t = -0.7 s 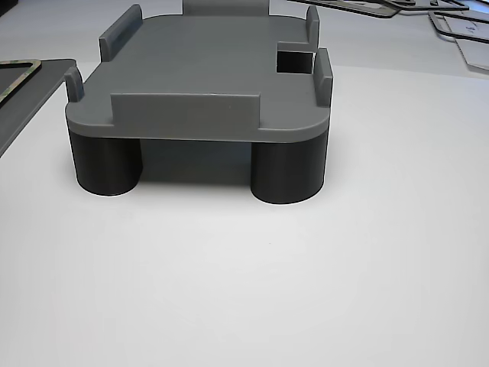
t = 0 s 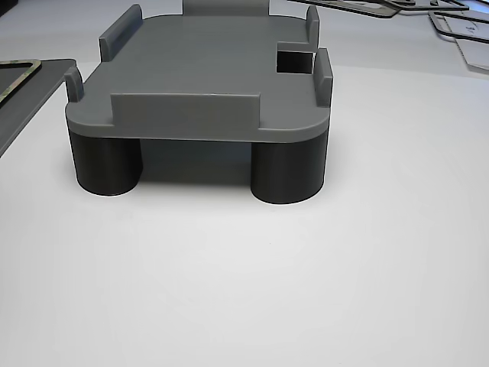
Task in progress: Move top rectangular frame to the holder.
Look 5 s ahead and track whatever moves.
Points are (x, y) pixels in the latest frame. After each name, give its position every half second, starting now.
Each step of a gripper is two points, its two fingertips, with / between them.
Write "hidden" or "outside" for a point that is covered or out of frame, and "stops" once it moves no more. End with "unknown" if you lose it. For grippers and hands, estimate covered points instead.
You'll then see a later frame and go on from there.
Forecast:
rectangular frame with beige tape: (14, 80) (14, 80) (14, 80) (14, 80) (14, 80) (14, 80) (14, 80) (14, 80) (14, 80) (14, 79) (28, 66)

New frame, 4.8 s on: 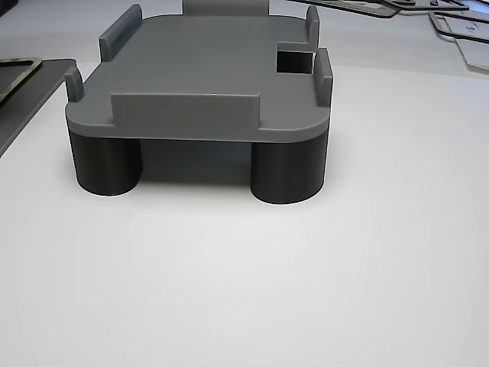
rectangular frame with beige tape: (15, 77) (47, 48) (79, 20) (114, 4) (154, 9) (195, 15) (218, 21) (215, 29) (212, 37) (207, 55) (206, 59)
black robot gripper: outside outside outside outside outside outside (99, 54)/(116, 49) (96, 63)/(112, 58) (92, 71)/(109, 67) outside outside

